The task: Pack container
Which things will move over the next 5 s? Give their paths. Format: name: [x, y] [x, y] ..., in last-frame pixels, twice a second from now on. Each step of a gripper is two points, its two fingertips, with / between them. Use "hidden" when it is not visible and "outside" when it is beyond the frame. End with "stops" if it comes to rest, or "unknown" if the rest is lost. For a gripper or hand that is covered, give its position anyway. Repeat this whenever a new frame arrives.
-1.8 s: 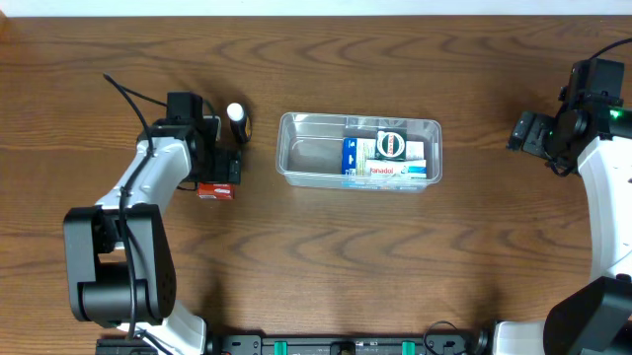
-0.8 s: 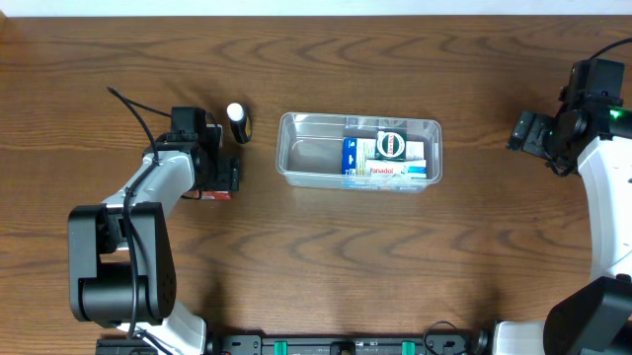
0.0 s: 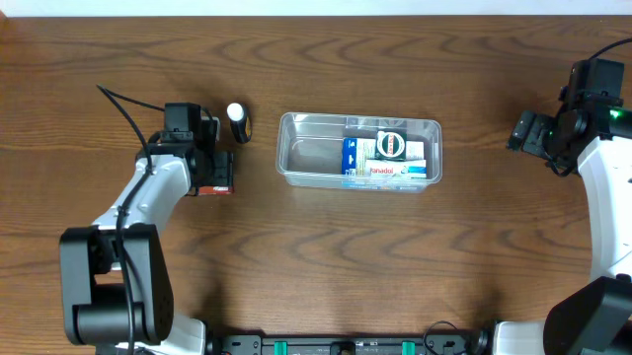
red medicine box: [214, 176] [213, 177] [215, 182] [231, 170] [267, 140] [299, 121] [316, 144] [315, 149] [315, 147] [312, 155] [313, 154]
robot's left gripper: [197, 168]/[226, 171] [196, 171]/[227, 174] [200, 178]/[230, 180] [198, 185]/[227, 186] [201, 147]/[233, 145] [283, 110]/[316, 114] [302, 133]/[331, 137] [301, 138]/[330, 143] [301, 134]/[330, 139] [296, 146]/[325, 151] [297, 144]/[326, 147]

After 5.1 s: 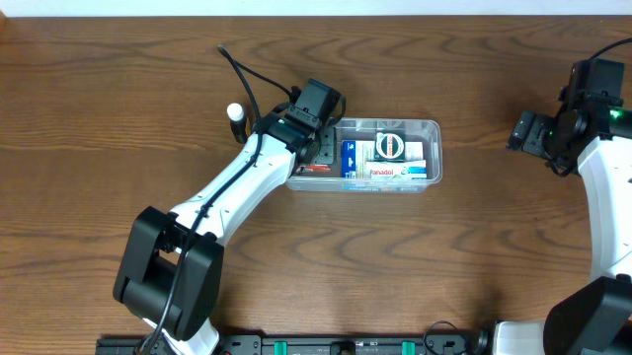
red medicine box: [314, 153] [317, 150] [325, 157] stops
robot's left gripper: [299, 142]/[327, 145] [302, 141]/[331, 143] [310, 147]/[337, 150] [310, 151]/[339, 154] [307, 151]/[342, 155] [311, 149]/[345, 152] [313, 136]/[349, 139] [287, 125]/[300, 126] [199, 97]/[237, 93] [198, 92]/[235, 90] [216, 104]/[249, 103]

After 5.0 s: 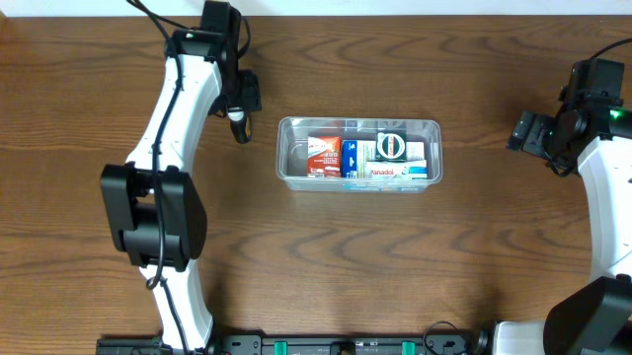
dark bottle with white cap: [239, 123] [239, 123] [239, 123] [239, 123] [236, 122] [233, 120] [230, 118] [289, 137] [295, 141] stops
robot's left gripper: [216, 104]/[249, 103] [220, 108]/[250, 107] [222, 112]/[251, 111] [226, 119]/[251, 119] [231, 119]/[245, 119] [230, 121]/[243, 121] [220, 109]/[236, 109] [282, 125]/[297, 128] [294, 126]/[309, 129] [295, 134]/[310, 136] [290, 135]/[304, 138]

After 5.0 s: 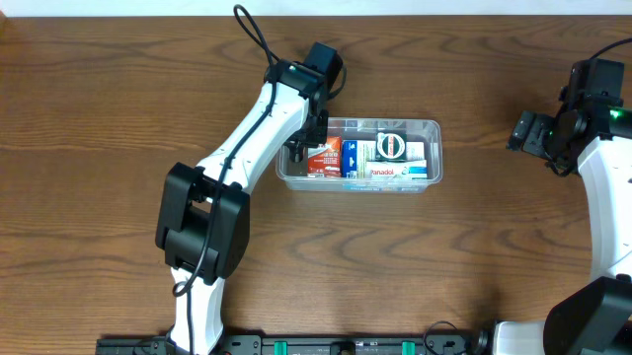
robot's left gripper: [290, 135]/[304, 138] [291, 134]/[305, 137] [284, 136]/[313, 141] [283, 125]/[313, 129] [242, 101]/[274, 100] [158, 121]/[207, 108] [149, 122]/[198, 108] stops
robot's right gripper: [519, 138]/[570, 158] [519, 138]/[570, 158] [519, 138]/[570, 158] [519, 138]/[570, 158] [519, 138]/[570, 158] [519, 138]/[570, 158] [519, 138]/[570, 158] [518, 140]/[569, 160] [484, 180]/[546, 187] [499, 212]/[560, 223] [473, 186]/[526, 188]

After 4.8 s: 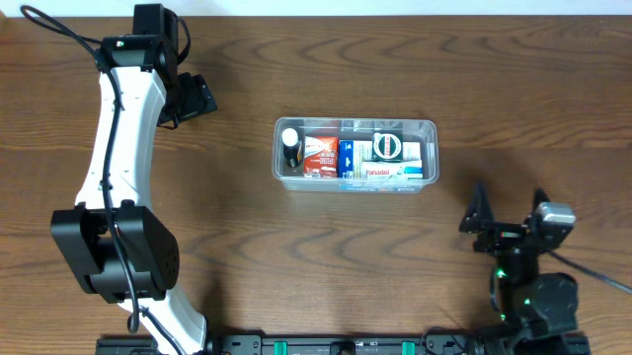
robot's left gripper: [149, 123]/[198, 108] [149, 123]/[198, 108] [149, 123]/[198, 108] [149, 123]/[198, 108] [149, 123]/[198, 108] [147, 121]/[197, 106] [126, 131]/[183, 112] [143, 206]/[195, 185] [150, 195]/[198, 179] [165, 203]/[213, 193] [165, 204]/[213, 195]
robot's right gripper: [479, 182]/[534, 188] [478, 188]/[530, 192] [467, 195]/[517, 199] stops

